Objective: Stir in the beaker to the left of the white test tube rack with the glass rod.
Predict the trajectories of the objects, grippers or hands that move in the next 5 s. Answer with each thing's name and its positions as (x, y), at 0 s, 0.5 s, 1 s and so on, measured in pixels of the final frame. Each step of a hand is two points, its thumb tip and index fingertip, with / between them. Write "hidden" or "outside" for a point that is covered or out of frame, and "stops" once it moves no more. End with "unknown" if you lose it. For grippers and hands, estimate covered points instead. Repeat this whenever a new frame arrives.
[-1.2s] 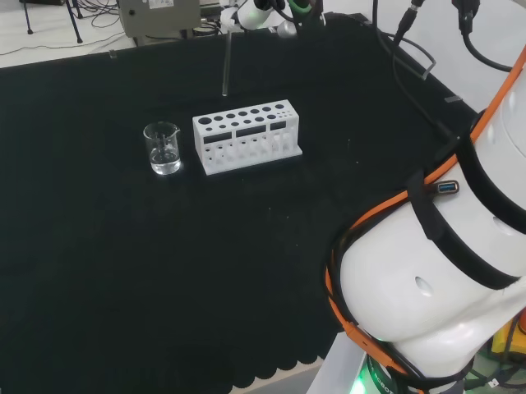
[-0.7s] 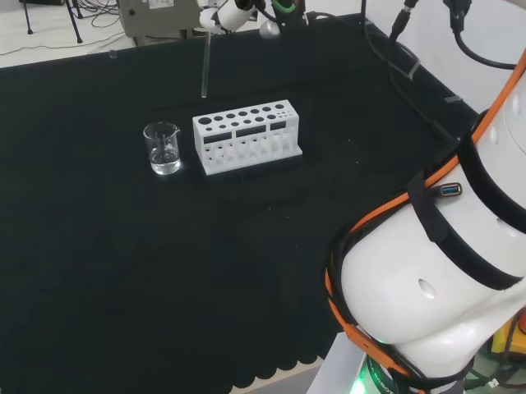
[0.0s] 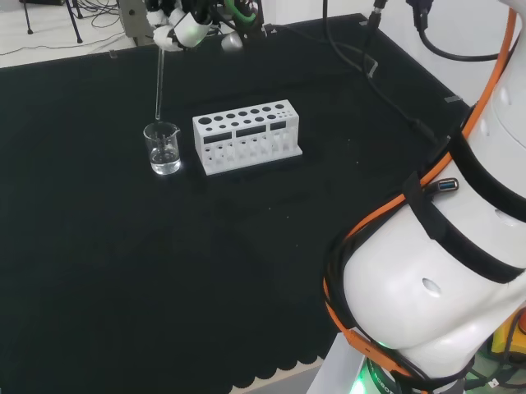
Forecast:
glass stirring rod: (160, 71) (158, 74) (161, 77) (165, 79) (163, 87) (160, 99) (157, 110) (155, 115) (159, 110) (160, 108) (155, 111)
five-fingered robot hand: (161, 39)/(162, 32) (159, 42)/(160, 35) (162, 47)/(162, 39) (166, 50)/(167, 43) (163, 59)/(164, 51) (159, 71)/(159, 64) (155, 84)/(156, 77) (152, 88)/(153, 81) (157, 83)/(158, 76) (158, 81)/(159, 74) (153, 84)/(154, 77)

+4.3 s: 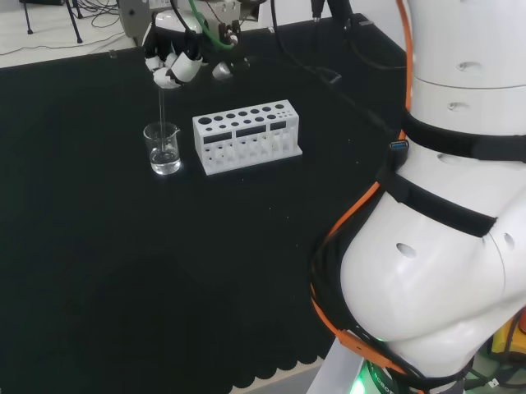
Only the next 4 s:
glass stirring rod: (162, 107) (157, 109) (152, 112) (156, 108) (161, 115) (158, 115) (156, 111) (169, 108) (166, 113)
five-fingered robot hand: (160, 80)/(161, 72) (155, 83)/(156, 76) (150, 86)/(151, 79) (155, 80)/(156, 73) (159, 87)/(160, 81) (156, 87)/(157, 81) (153, 83)/(154, 76) (167, 81)/(168, 74) (164, 87)/(164, 80)

